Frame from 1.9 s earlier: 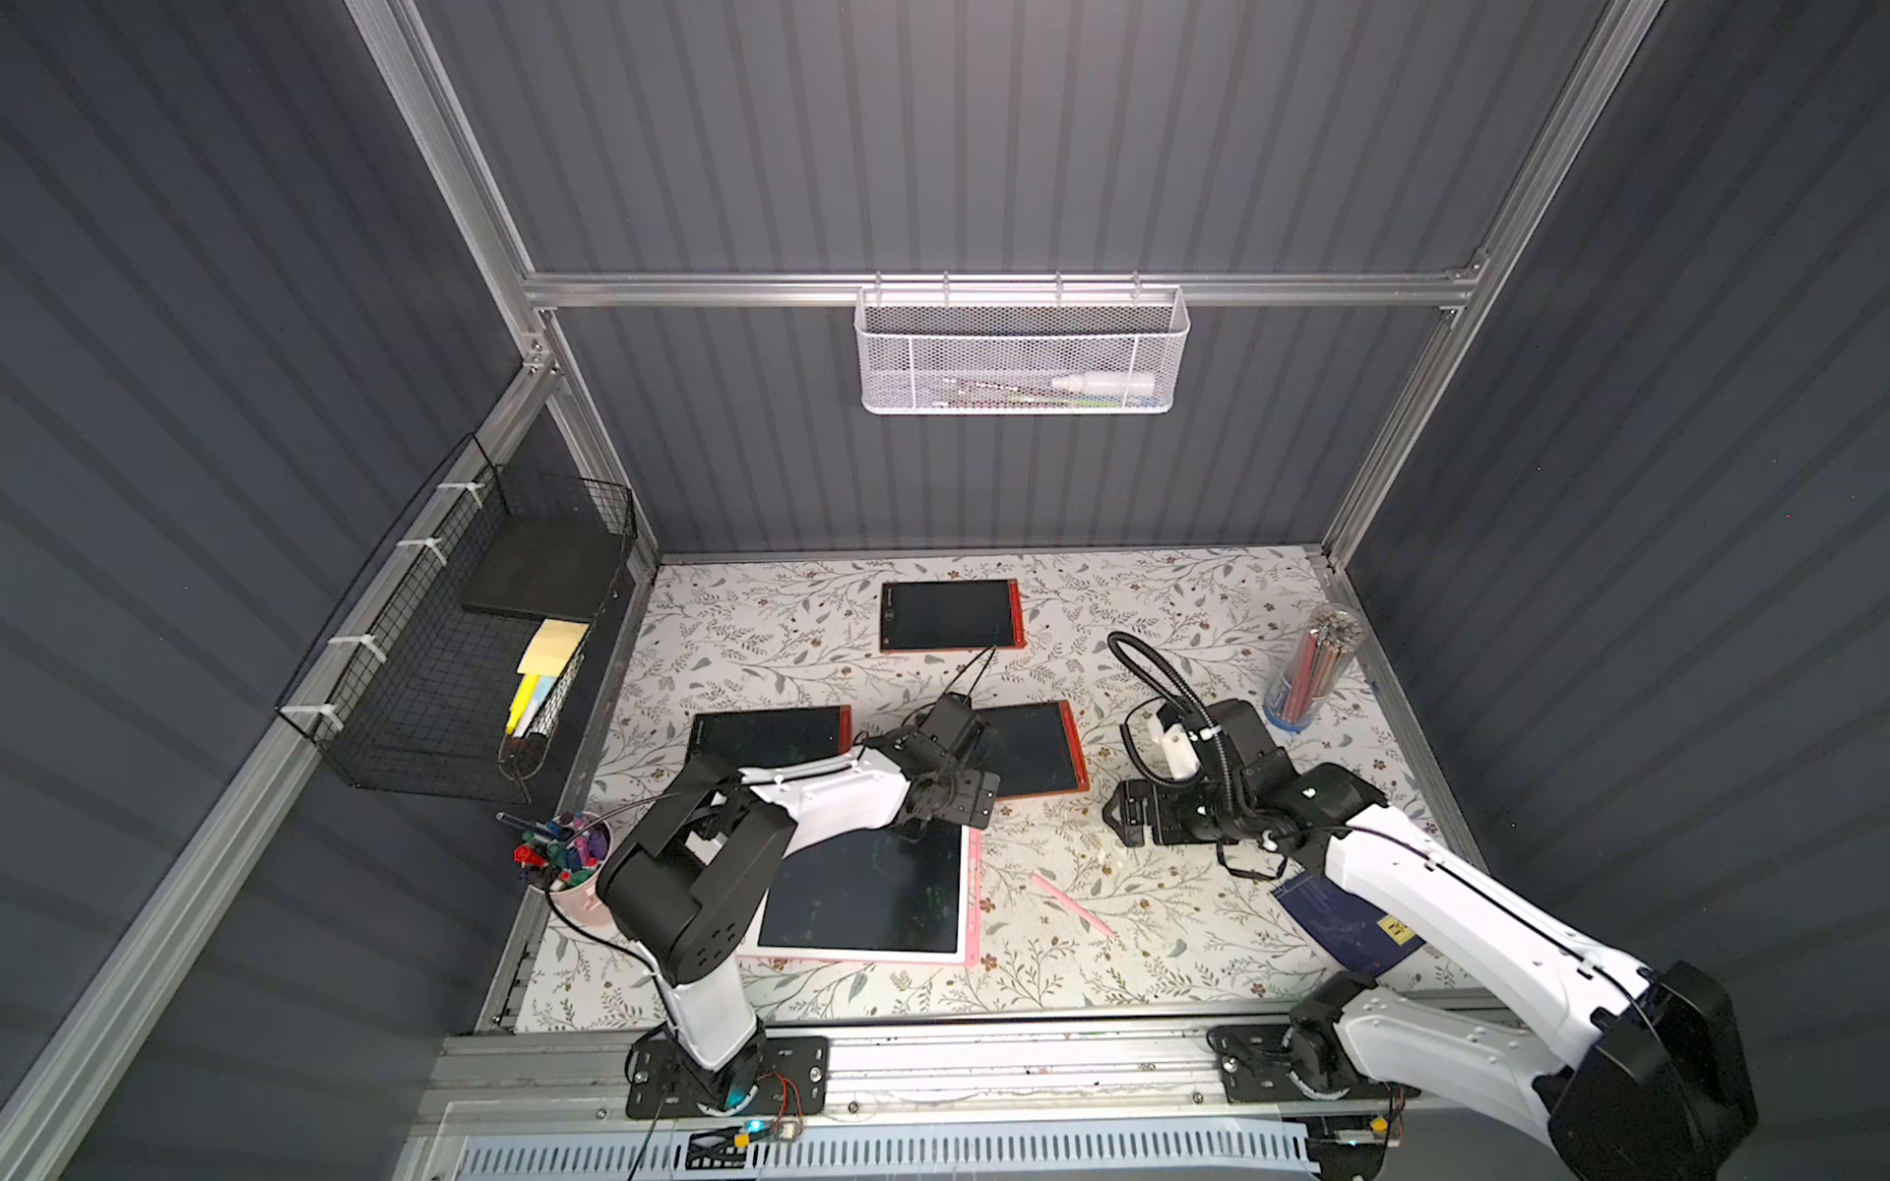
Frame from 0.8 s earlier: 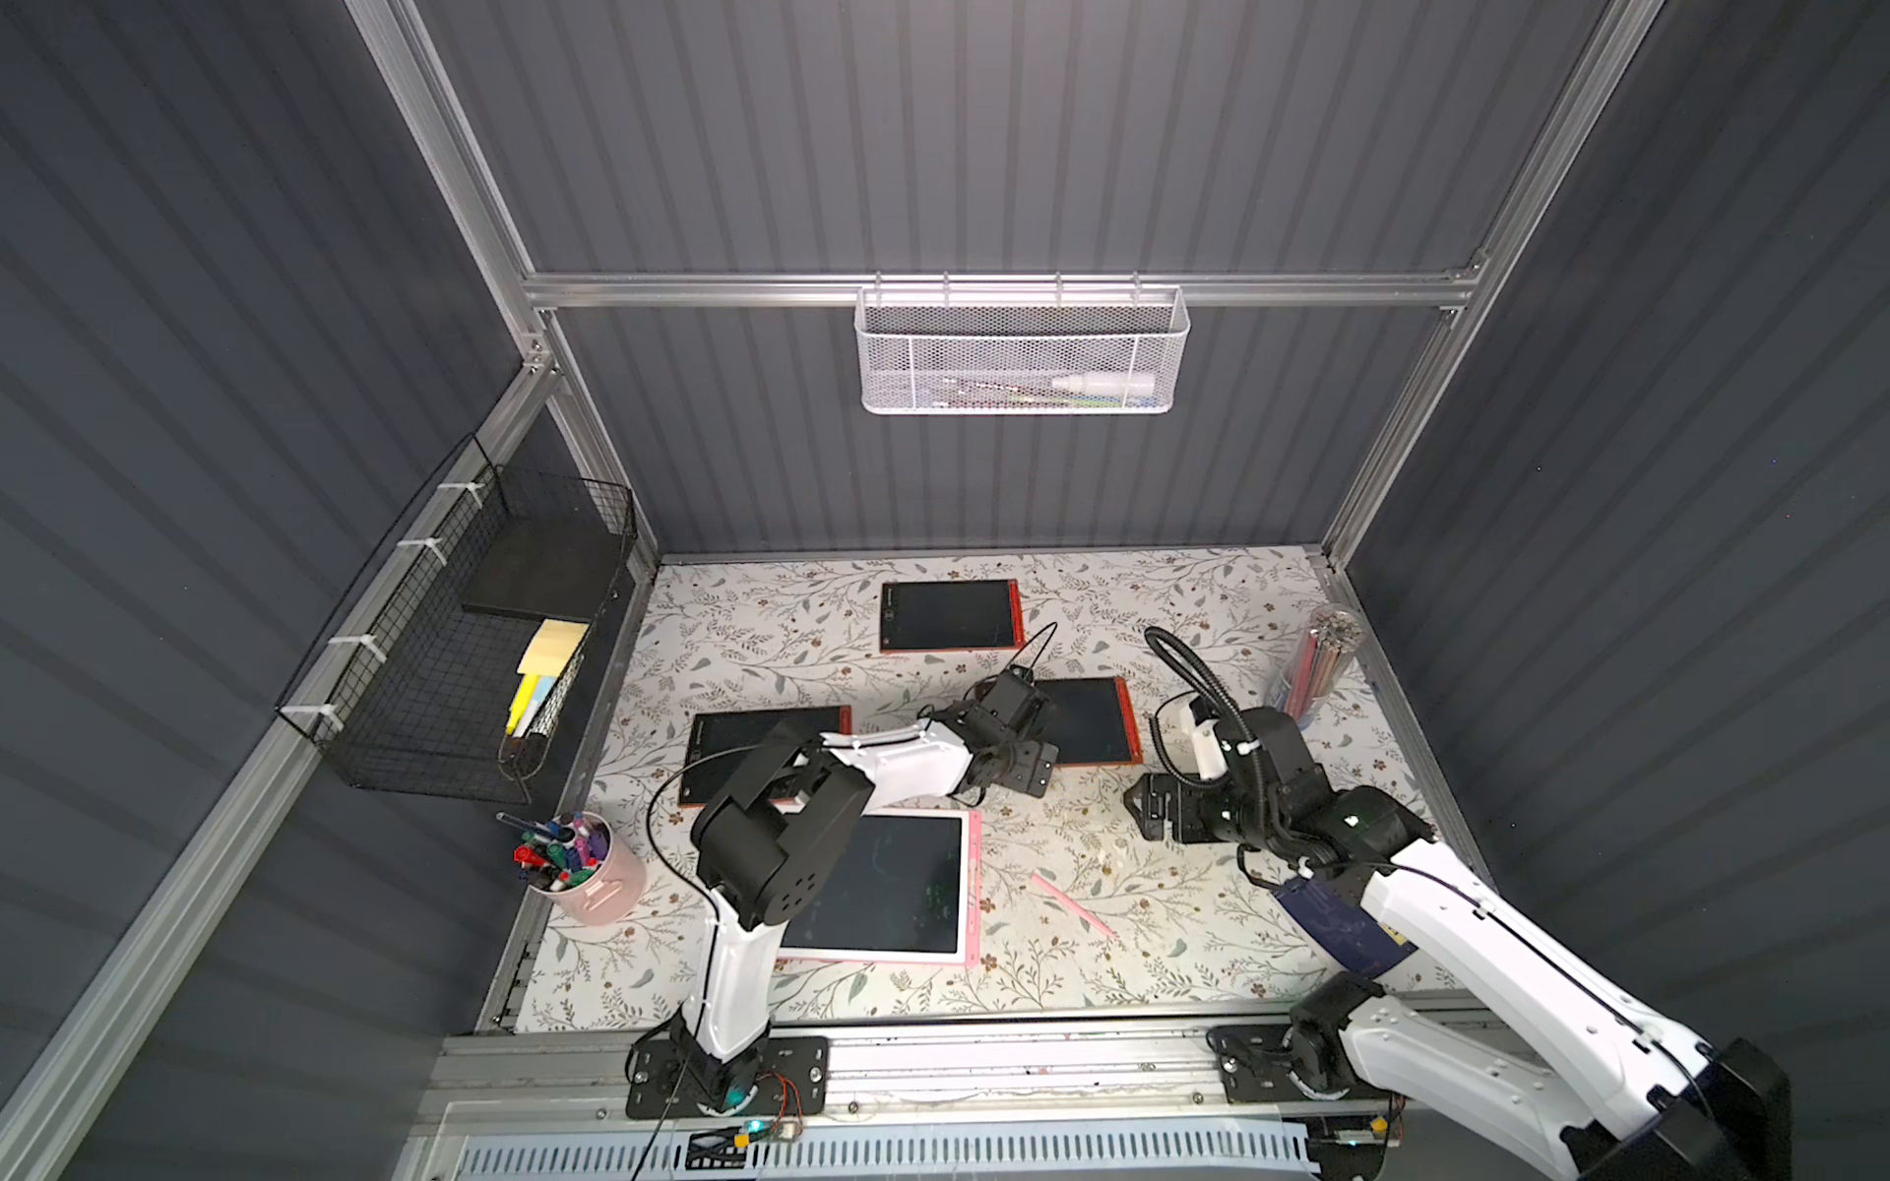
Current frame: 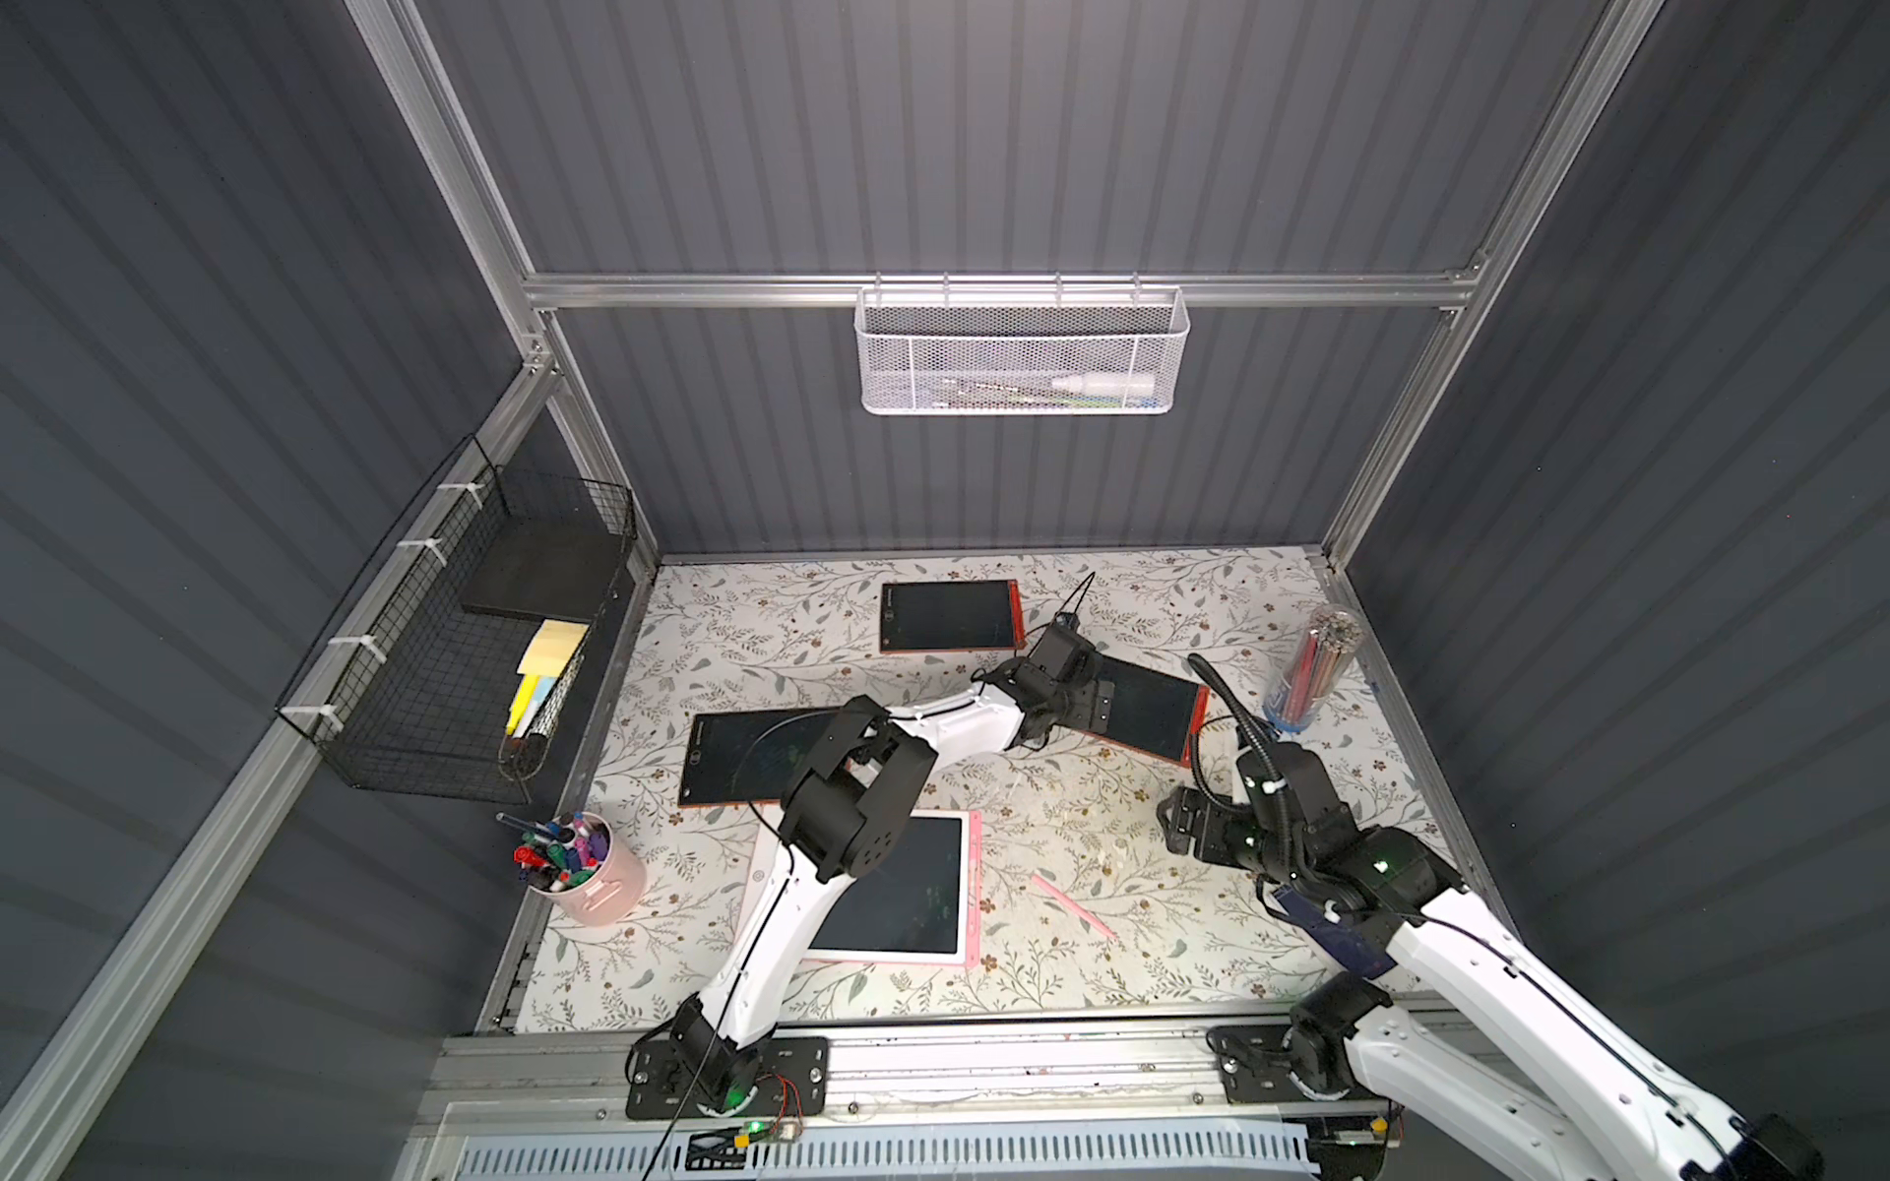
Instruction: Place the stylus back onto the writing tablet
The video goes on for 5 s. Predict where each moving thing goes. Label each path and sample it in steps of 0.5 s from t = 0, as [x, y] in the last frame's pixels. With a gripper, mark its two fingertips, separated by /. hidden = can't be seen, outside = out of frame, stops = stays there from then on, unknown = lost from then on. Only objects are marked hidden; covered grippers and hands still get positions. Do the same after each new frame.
white and pink writing tablet: [859, 883] [859, 883] [859, 883] [859, 883] [859, 883] [859, 883] [859, 883] [851, 883] [850, 883] [862, 880] [910, 864]
robot's left gripper: [1046, 686]/[1107, 698] [1009, 659]/[1074, 668] [959, 681]/[1025, 690] [918, 724]/[986, 730] [886, 748]/[956, 741] [823, 677]/[893, 663] [795, 655]/[862, 637] [797, 652]/[863, 635] [799, 649]/[866, 633] stops
robot's right gripper: [1161, 808]/[1226, 820] [1126, 793]/[1189, 815] [1113, 747]/[1168, 775] [1112, 686]/[1163, 715] [1069, 758]/[1096, 764] [1025, 837]/[1045, 837] [979, 859]/[996, 856] [976, 866]/[992, 864] [971, 862]/[988, 860] [974, 862]/[988, 859] [1029, 833]/[1038, 832]

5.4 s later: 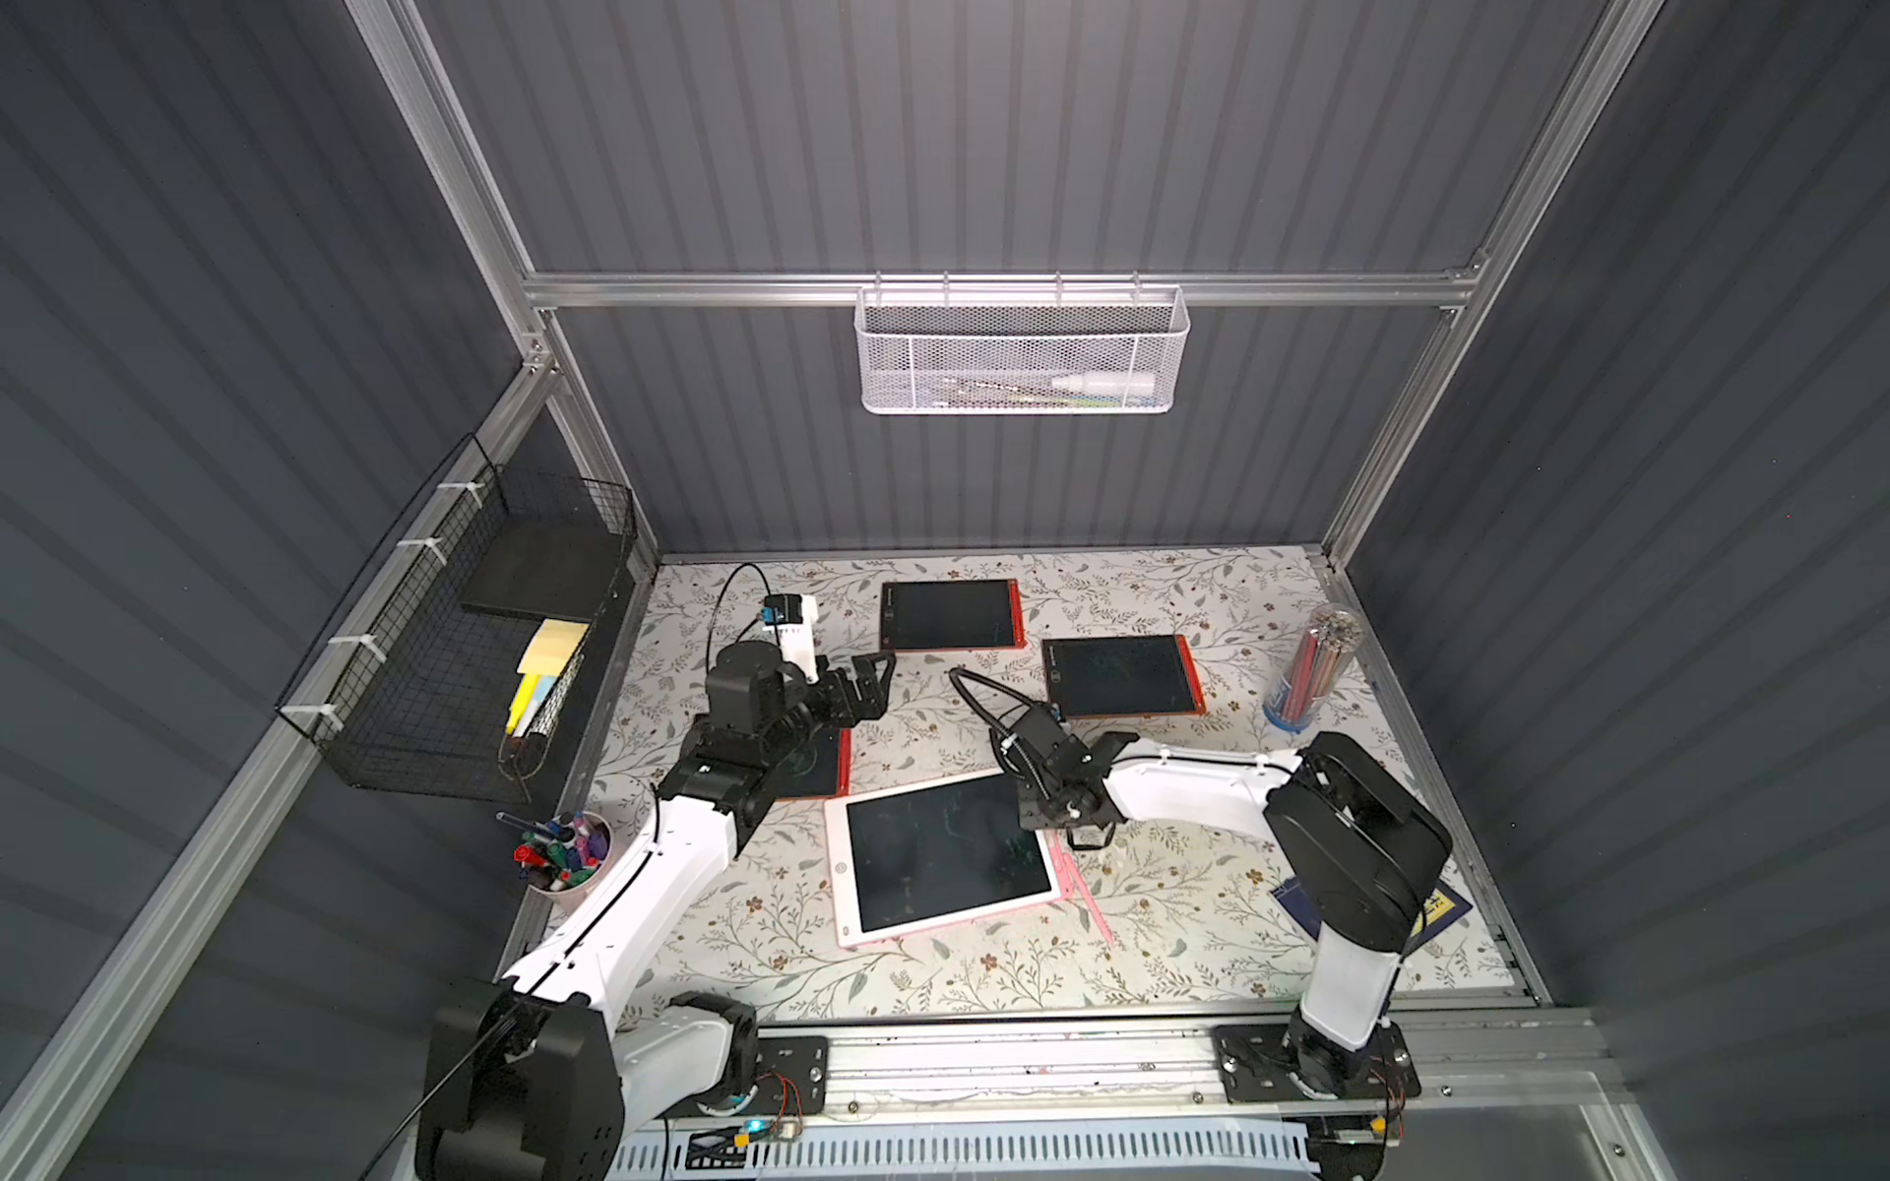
white and pink writing tablet: [951, 850] [960, 806] stops
robot's left gripper: [829, 657]/[892, 655] [880, 672]/[941, 676] [887, 679]/[946, 683] [896, 679]/[954, 687] [933, 679]/[982, 702] [945, 685]/[989, 713] [947, 690]/[991, 720] [927, 671]/[978, 699] [921, 660]/[973, 691] [914, 688]/[966, 711] [911, 731]/[961, 756]
robot's right gripper: [1043, 804]/[1050, 804] [1057, 772]/[1062, 772] [1058, 772]/[1064, 773] [1063, 782]/[1075, 782] [1094, 786]/[1113, 786] [1126, 836]/[1147, 835] [1118, 878]/[1136, 875] [1092, 875]/[1109, 871] [1089, 877]/[1103, 873] [1090, 872]/[1105, 869] [1093, 860]/[1104, 858]

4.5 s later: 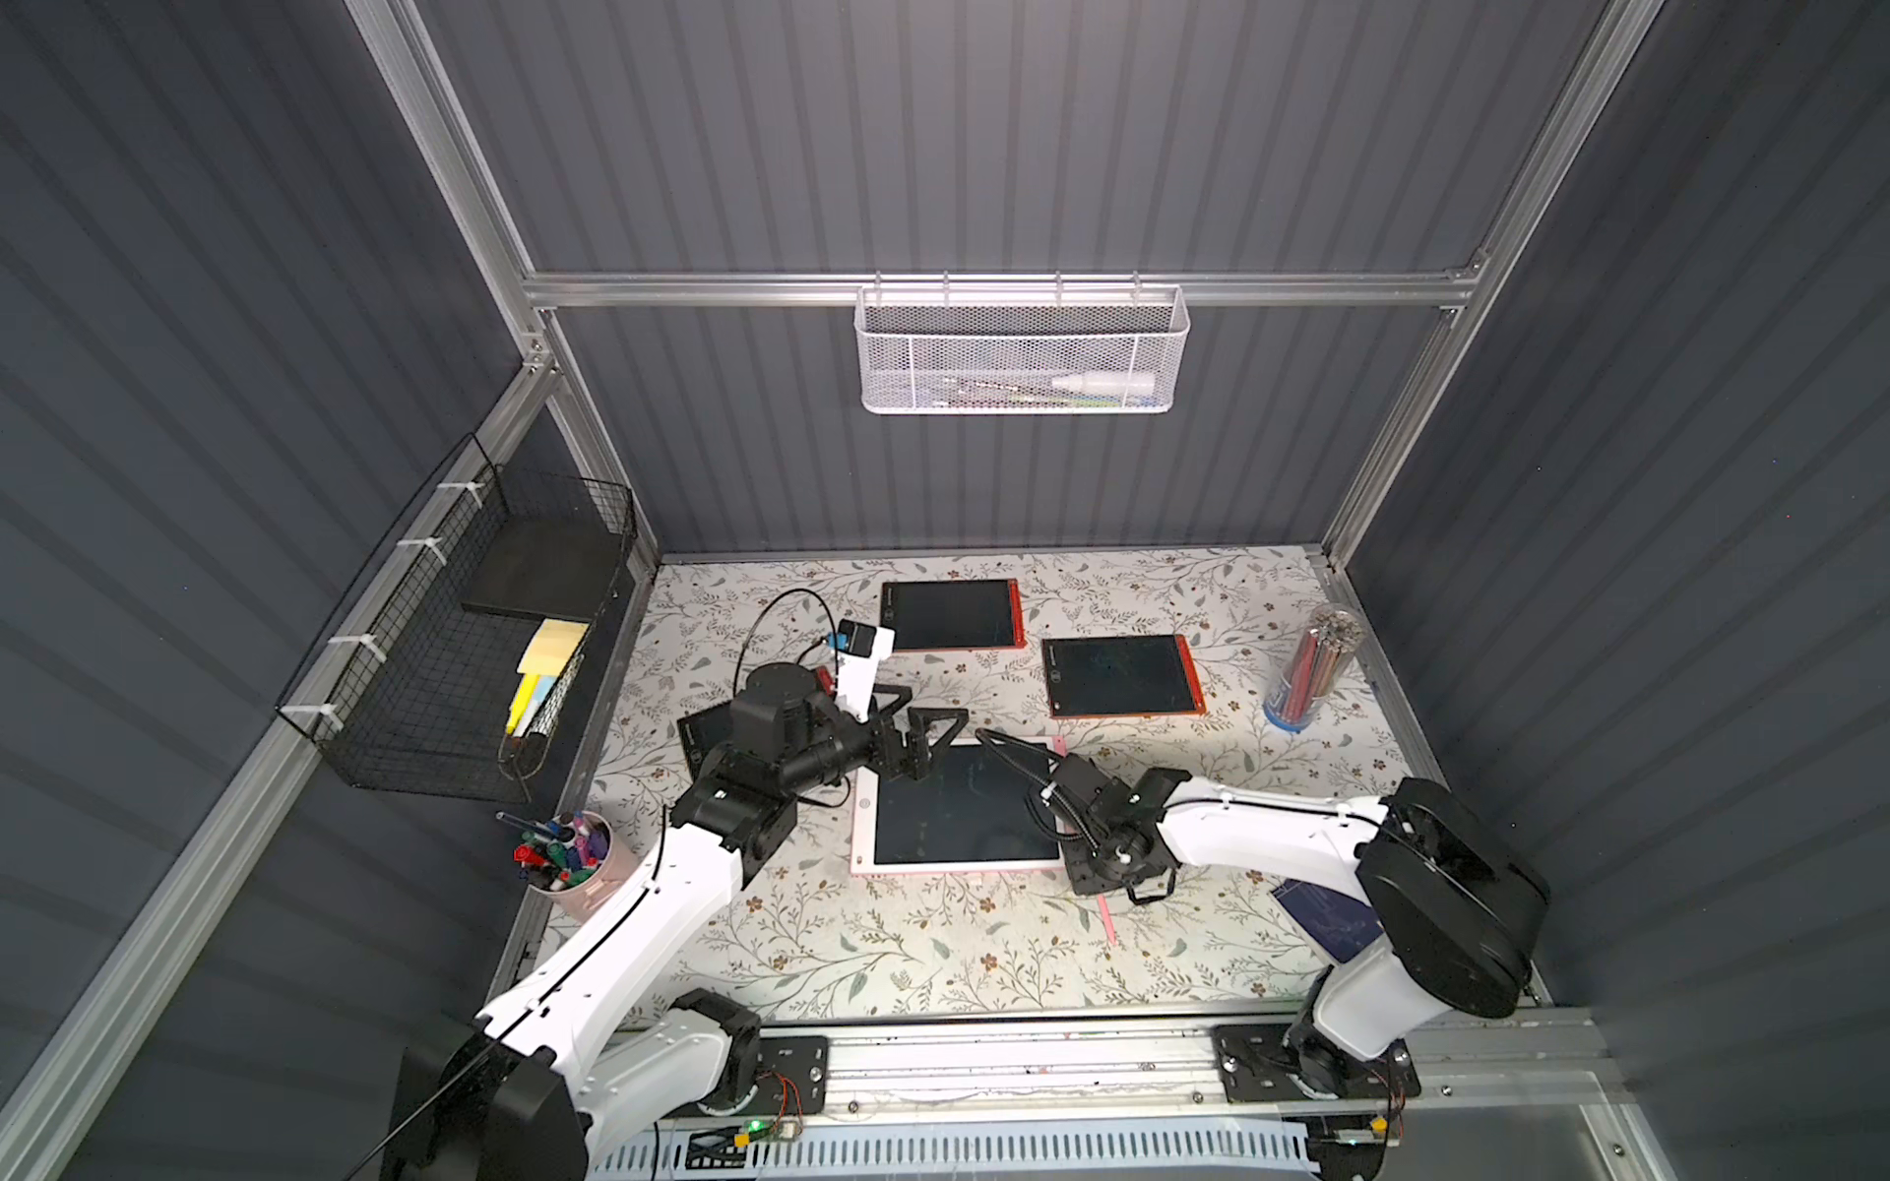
pink stylus: [1101, 889] [1101, 886] [1105, 883] [1105, 875] [1083, 839] [1069, 809] stops
robot's left gripper: [913, 691]/[965, 714] [911, 734]/[961, 760] [914, 743]/[962, 770] [914, 742]/[962, 769] [914, 743]/[962, 769] [914, 742]/[962, 769] [914, 743]/[962, 769] [914, 743]/[962, 769] [914, 743]/[962, 769] [915, 745]/[964, 770] [927, 735]/[973, 762]
robot's right gripper: [1090, 871]/[1105, 867] [1093, 860]/[1103, 858] [1095, 859]/[1103, 857] [1099, 853]/[1108, 852] [1071, 809]/[1080, 808] [1062, 789]/[1071, 788] [1058, 784]/[1066, 783] [1059, 776]/[1068, 776] [1057, 771]/[1067, 770] [1056, 763]/[1067, 763] [1075, 790]/[1077, 790]

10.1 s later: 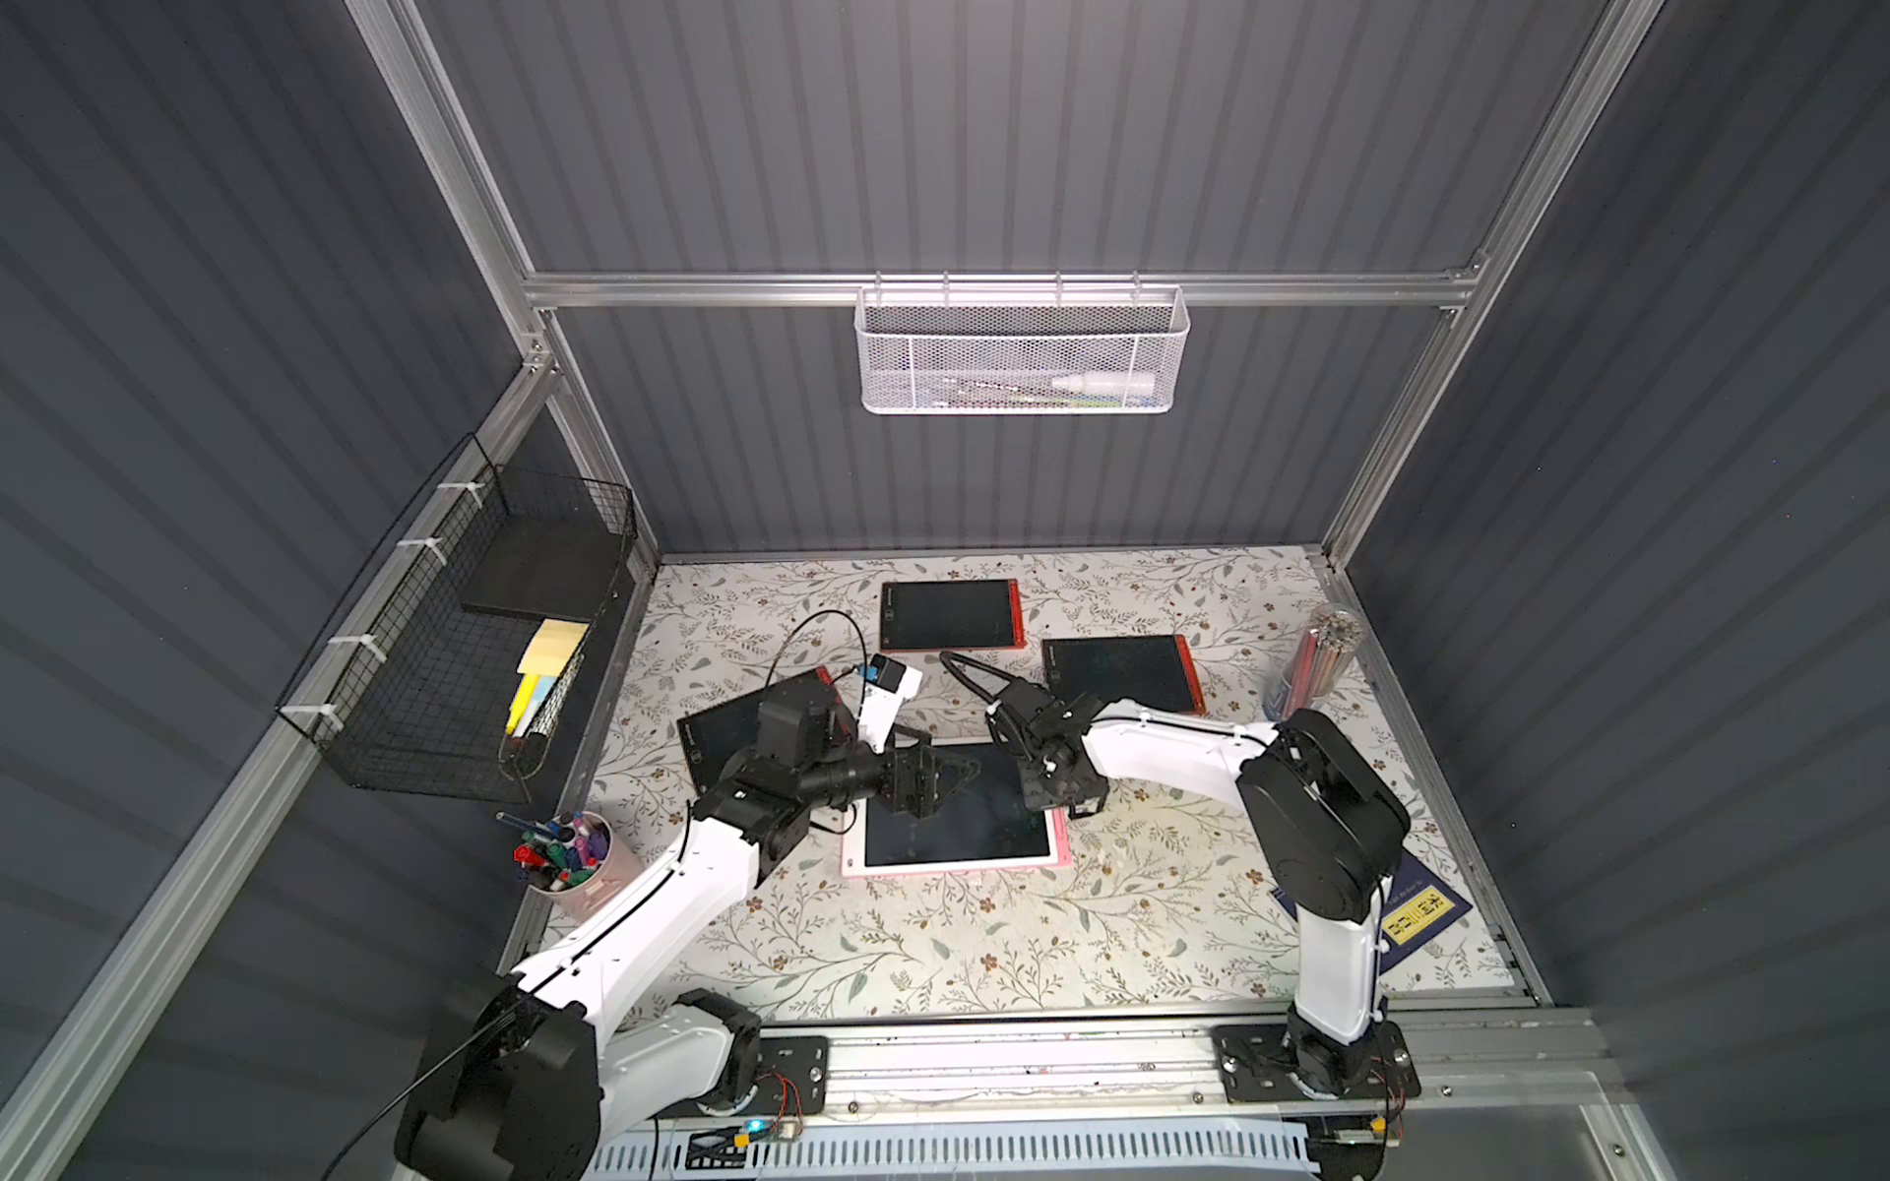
robot's left gripper: [933, 737]/[978, 764] [933, 737]/[978, 764] [931, 736]/[977, 762] [931, 736]/[977, 762] [931, 736]/[977, 762] [931, 736]/[977, 762] [930, 735]/[977, 761] [989, 730]/[1036, 751] [1023, 764]/[1043, 772] stops
robot's right gripper: [1059, 791]/[1059, 791] [1062, 791]/[1063, 791] [1065, 787]/[1066, 787] [1057, 787]/[1057, 787] [1055, 780]/[1056, 780] [1043, 776]/[1048, 776] [1038, 774]/[1044, 774] [1092, 803]/[1112, 802] [1128, 833]/[1155, 833] [1116, 837]/[1176, 834] [1117, 816]/[1183, 809]

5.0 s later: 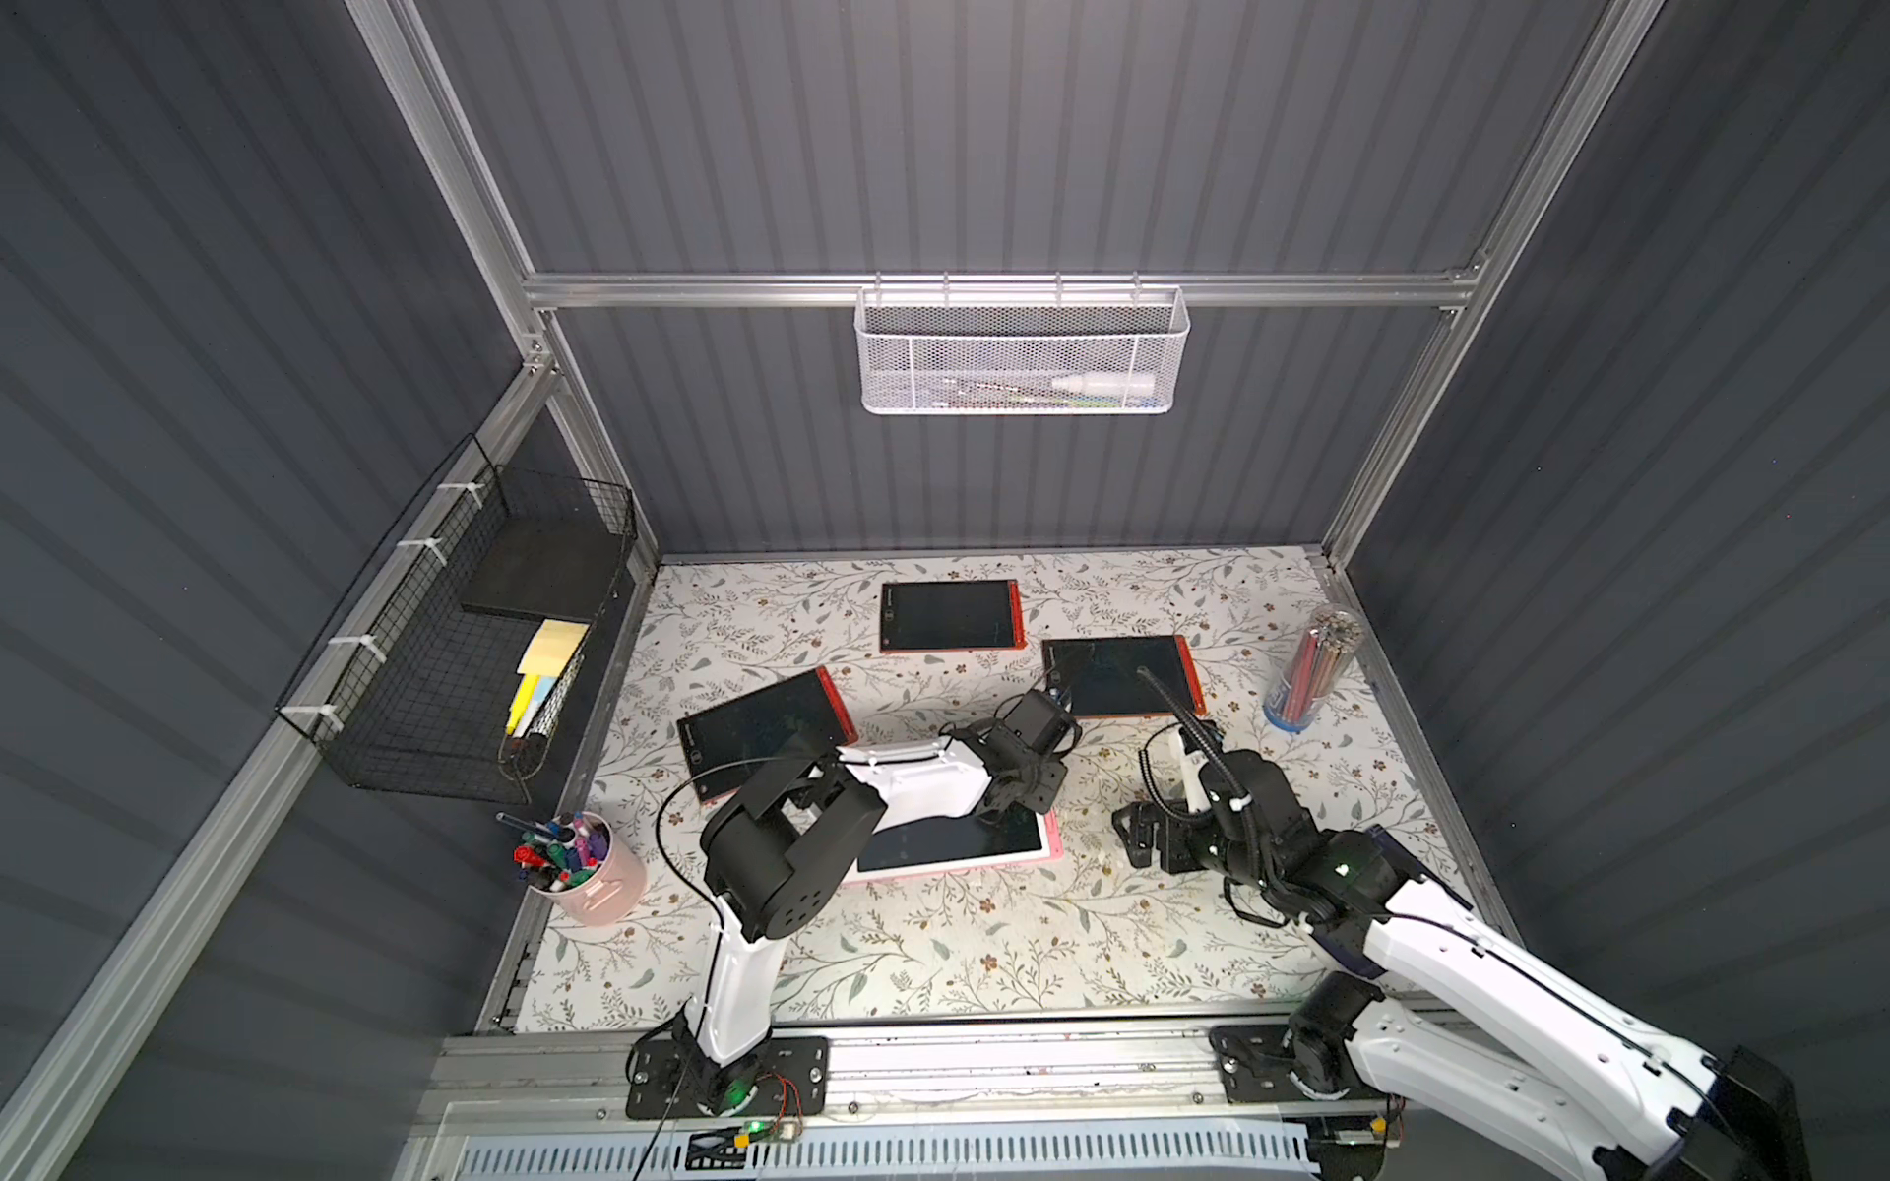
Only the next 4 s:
robot's left gripper: [1027, 762]/[1048, 774] [1022, 761]/[1040, 769] [1035, 690]/[1063, 699] [962, 598]/[1040, 608] [811, 650]/[891, 634] [734, 694]/[810, 662] [700, 681]/[778, 651] [714, 699]/[788, 682] [703, 671]/[777, 656]
robot's right gripper: [1117, 816]/[1183, 809] [1120, 814]/[1186, 807] [1122, 794]/[1187, 786] [1166, 765]/[1237, 759] [1172, 737]/[1253, 728] [1197, 725]/[1274, 724] [1210, 707]/[1283, 711] stops

